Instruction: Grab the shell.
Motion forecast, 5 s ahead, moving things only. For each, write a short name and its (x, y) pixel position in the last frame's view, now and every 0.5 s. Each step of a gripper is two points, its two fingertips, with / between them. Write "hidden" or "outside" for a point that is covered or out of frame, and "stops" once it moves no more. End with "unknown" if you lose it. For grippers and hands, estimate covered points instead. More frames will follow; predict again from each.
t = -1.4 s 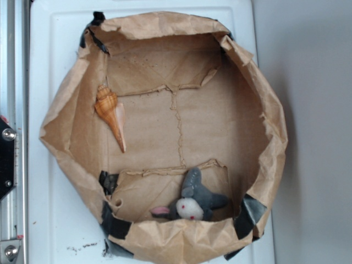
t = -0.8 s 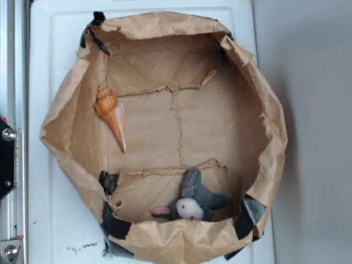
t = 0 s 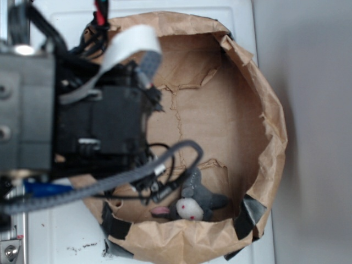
black robot gripper: (154, 168)/(146, 102) (160, 154)/(147, 95) (165, 140)/(148, 88) (171, 132)/(149, 88) (168, 136)/(145, 95) (165, 137)/(143, 97) (162, 134)/(140, 95) (147, 141)/(125, 97) (141, 142)/(119, 98) (138, 144)/(115, 99) (135, 148)/(113, 102)

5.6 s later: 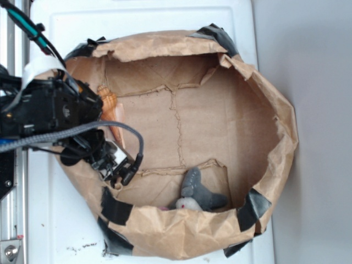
black robot gripper: (117, 155)/(91, 107) (126, 148)/(101, 101) (171, 115)/(150, 71) (186, 103)/(169, 59) (161, 122)/(161, 69) (133, 137)/(144, 85) (130, 136)/(146, 85) (103, 130)/(123, 78) (100, 121)/(122, 71) (110, 122)/(130, 71) (131, 132)/(149, 80)

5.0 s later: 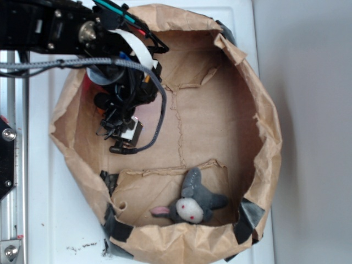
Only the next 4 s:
orange spiral seashell: (112, 114) (112, 114) (112, 114) (112, 114) (113, 115) (113, 118) (112, 122) (138, 112) (164, 102)
black robot gripper: (131, 132)/(149, 80) (125, 136)/(144, 86) (104, 134)/(128, 84) (100, 132)/(121, 87) (105, 134)/(122, 95) (107, 136)/(123, 99) (108, 137)/(122, 102) (132, 128)/(144, 91) (157, 118)/(167, 80)

